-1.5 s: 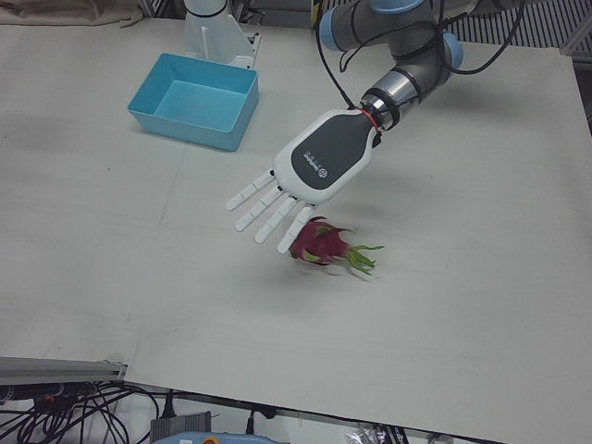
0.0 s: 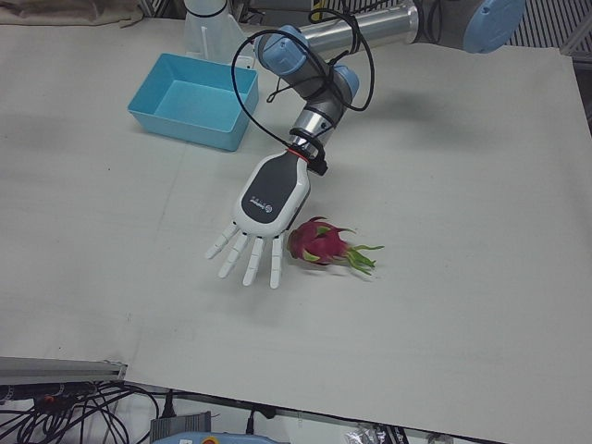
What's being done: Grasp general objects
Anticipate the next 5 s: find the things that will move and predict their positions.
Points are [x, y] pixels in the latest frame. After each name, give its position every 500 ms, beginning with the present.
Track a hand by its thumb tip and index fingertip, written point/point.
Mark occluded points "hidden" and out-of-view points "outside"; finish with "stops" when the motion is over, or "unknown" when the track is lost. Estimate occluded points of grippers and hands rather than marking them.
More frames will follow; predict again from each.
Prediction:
white five-fingered robot hand: [262, 212]/[207, 256] [289, 214]/[239, 262] [315, 217]/[271, 268] [324, 220]/[282, 273] [327, 222]/[287, 277] [326, 223]/[286, 276] [326, 223]/[291, 274] [325, 223]/[296, 272] [324, 223]/[301, 270] [329, 220]/[313, 266] [328, 217]/[315, 262]

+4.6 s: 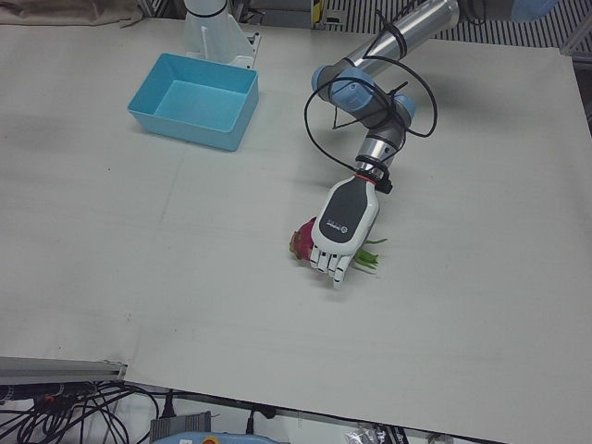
pink dragon fruit: [327, 241] [328, 237] [322, 230] [282, 209] [241, 185] [198, 140] [154, 95] [130, 69] [156, 86] [181, 103] [185, 105]
white five-fingered robot hand: [329, 220]/[314, 265] [328, 217]/[316, 261] [320, 210]/[310, 255] [278, 187]/[271, 235] [237, 160]/[231, 212] [195, 114]/[186, 163] [154, 68]/[140, 114] [130, 35]/[112, 84] [153, 33]/[125, 101] [175, 32]/[138, 117] [173, 51]/[130, 134]

